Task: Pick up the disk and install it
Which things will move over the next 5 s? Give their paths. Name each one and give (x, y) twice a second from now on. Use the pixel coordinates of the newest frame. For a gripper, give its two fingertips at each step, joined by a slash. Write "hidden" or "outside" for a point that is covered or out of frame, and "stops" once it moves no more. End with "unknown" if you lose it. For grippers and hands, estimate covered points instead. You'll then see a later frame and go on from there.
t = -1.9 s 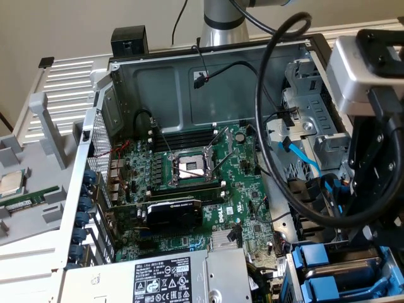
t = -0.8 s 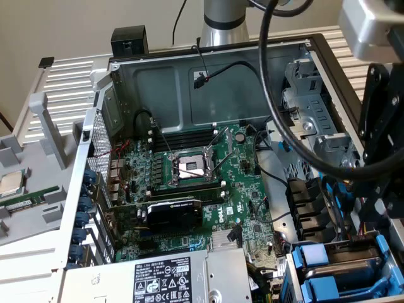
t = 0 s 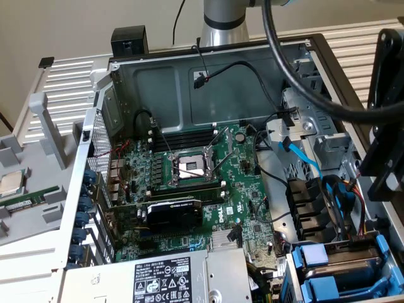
black Robotiq gripper: (362, 172)/(375, 197) (363, 169)/(376, 194) (365, 166)/(377, 191) (363, 163)/(375, 189) (362, 161)/(373, 186) (360, 159)/(371, 183) (358, 157)/(369, 181) (356, 159)/(366, 183) (351, 162)/(360, 185) (345, 167)/(355, 190) (337, 170)/(347, 192)

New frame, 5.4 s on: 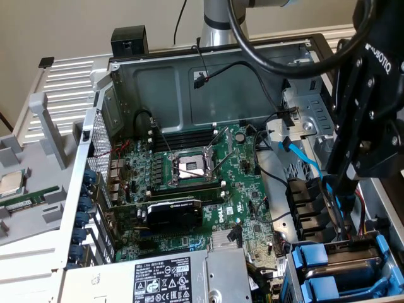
black Robotiq gripper: (330, 170)/(340, 193) (329, 178)/(339, 199) (331, 182)/(341, 204) (333, 185)/(343, 207) (334, 186)/(344, 208) (334, 186)/(344, 208) (332, 184)/(343, 206) (332, 186)/(343, 208) (332, 187)/(343, 209) stops

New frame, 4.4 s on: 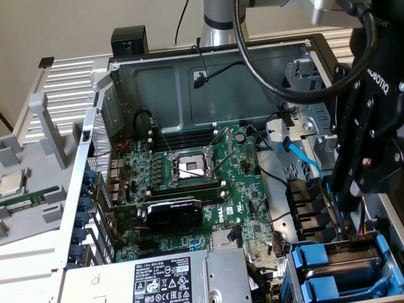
black Robotiq gripper: (333, 189)/(343, 210) (333, 190)/(342, 210) (333, 192)/(341, 209) (334, 194)/(341, 209) (336, 197)/(341, 209) (336, 199)/(341, 208) (336, 198)/(341, 208) (337, 196)/(342, 206) (338, 194)/(343, 203) stops

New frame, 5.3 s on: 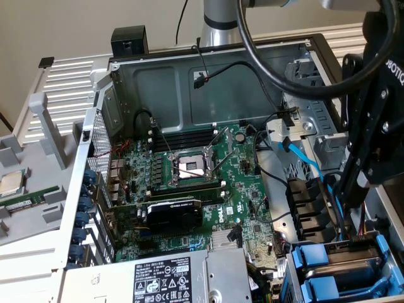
black SATA cable connector: (345, 198) (346, 200) (347, 201) (347, 202) (347, 203) (347, 203) (348, 206) (348, 211) (347, 217) (344, 220) (342, 220)
black Robotiq gripper: (340, 194)/(345, 205) (341, 198)/(347, 209) (342, 199)/(348, 211) (343, 200)/(348, 211) (343, 200)/(348, 211) (343, 201)/(349, 213) (343, 203)/(349, 215) (343, 209)/(349, 220) (342, 214)/(348, 225) (340, 217)/(345, 228) (338, 218)/(343, 229)

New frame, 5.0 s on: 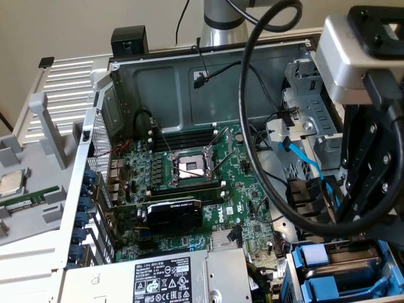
black SATA cable connector: (342, 220) (341, 224) (340, 227) (338, 228) (337, 230) (337, 230) (337, 231) stops
black Robotiq gripper: (338, 218)/(343, 229) (337, 222)/(342, 233) (336, 225)/(341, 236) (335, 227)/(339, 238) (334, 228)/(338, 239) (333, 229)/(338, 240) (333, 229)/(337, 240) stops

